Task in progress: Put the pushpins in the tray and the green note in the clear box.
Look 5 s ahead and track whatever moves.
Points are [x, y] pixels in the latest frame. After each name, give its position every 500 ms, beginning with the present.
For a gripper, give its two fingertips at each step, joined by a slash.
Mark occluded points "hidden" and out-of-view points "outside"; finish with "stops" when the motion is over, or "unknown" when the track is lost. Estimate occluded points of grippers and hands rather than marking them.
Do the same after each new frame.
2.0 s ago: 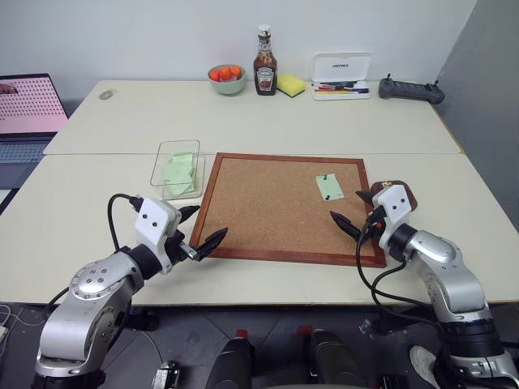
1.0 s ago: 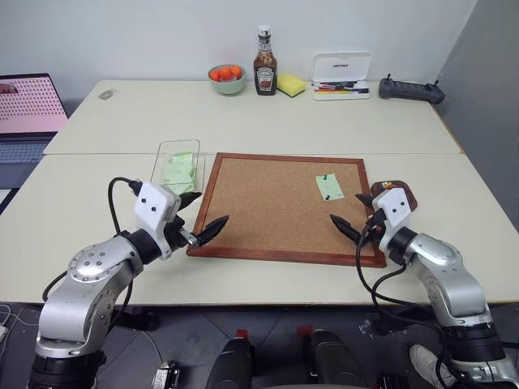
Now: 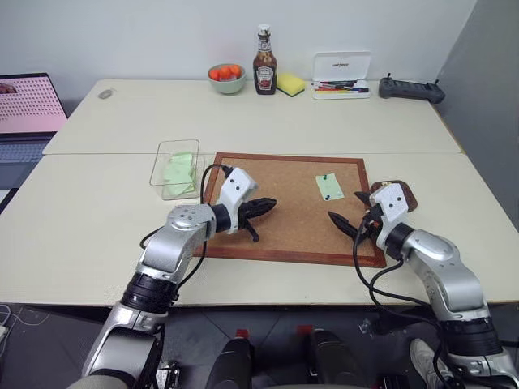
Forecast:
green pushpin: [325, 177] [325, 177] [325, 177] [325, 177] [327, 170] [329, 163] [345, 160] hidden hidden hidden hidden
left gripper: [275, 200]/[277, 203] [279, 209]/[281, 211] stops
right gripper: [328, 211]/[354, 193] [315, 192]/[340, 175] [315, 179]/[332, 169] [323, 179]/[327, 175] [325, 171]/[329, 167] [327, 163]/[331, 160] [357, 170]/[360, 167] [392, 197]/[395, 194] [384, 204]/[401, 190] [350, 198]/[375, 183] [333, 194]/[354, 182]

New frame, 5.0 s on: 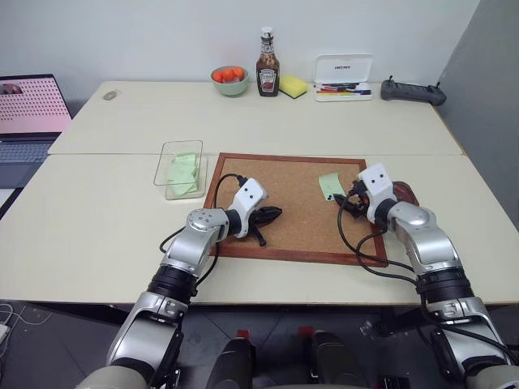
green paper note: [330, 187] [329, 187] [328, 186] [329, 187] [329, 187] [329, 187] [329, 187] [328, 184] [324, 178] [321, 171] [316, 171]
blue pushpin: [328, 197] [329, 197] [331, 198] [331, 198] [331, 198] [331, 198] [331, 198] [330, 195] [327, 189] [323, 183] [318, 183]
left gripper: [281, 209]/[283, 211] [281, 209]/[283, 211] [281, 209]/[283, 211] [282, 209]/[284, 211] [284, 209]/[285, 211] [284, 209]/[285, 211] [284, 209]/[285, 212] [284, 209]/[286, 212] [284, 208]/[286, 211] [285, 207]/[286, 209] [283, 190]/[295, 195]
right gripper: [333, 194]/[354, 182] [335, 188]/[346, 180] [335, 180]/[339, 176] [348, 179]/[350, 176] [388, 202]/[391, 199] [389, 205]/[402, 193] [357, 200]/[377, 186] [324, 197]/[339, 186] [323, 190]/[332, 183] [321, 184]/[324, 180] [317, 184]/[318, 180]

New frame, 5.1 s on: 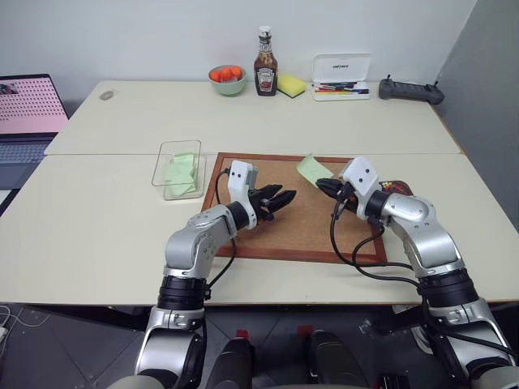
green paper note: [315, 171] [311, 170] [311, 166] [311, 165] [312, 163] [310, 165] [309, 170] [302, 171] [295, 169] [293, 167] [214, 147]
blue pushpin: [317, 183] hidden hidden [311, 179] [310, 179] [315, 172] [326, 164] hidden hidden hidden hidden
left gripper: [282, 186]/[297, 191] [293, 177]/[314, 177] [303, 170]/[317, 169] [314, 163]/[321, 164] [314, 165]/[317, 166] [313, 167]/[316, 168] [312, 170]/[314, 171] [304, 170]/[307, 171] [297, 168]/[301, 169] [295, 165]/[298, 167] [216, 145]/[220, 147]
right gripper: [315, 184]/[317, 181] [312, 180]/[314, 177] [311, 179]/[312, 175] [310, 179]/[312, 176] [309, 179]/[310, 175] [313, 172]/[315, 169] [324, 164]/[326, 161] [360, 182]/[363, 179] [391, 203]/[398, 197] [387, 204]/[403, 191] [341, 182]/[359, 154]

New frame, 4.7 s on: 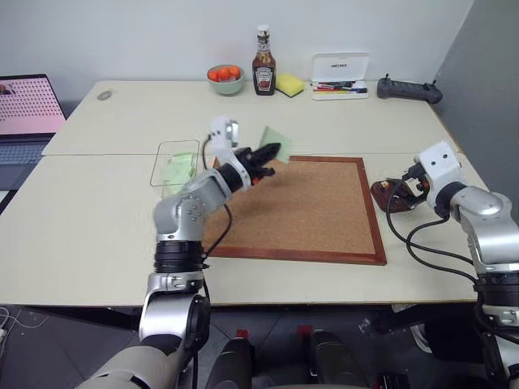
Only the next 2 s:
green paper note: [275, 145] [174, 148] [154, 153] [168, 171] [176, 177]
left gripper: [278, 143]/[281, 145] [175, 146]/[178, 148] [152, 150]/[157, 152] [148, 156]/[168, 154] [149, 150]/[178, 146]
right gripper: [392, 195]/[410, 172] [307, 173]/[326, 142] [260, 194]/[273, 158] [260, 194]/[274, 159] [263, 190]/[278, 155]

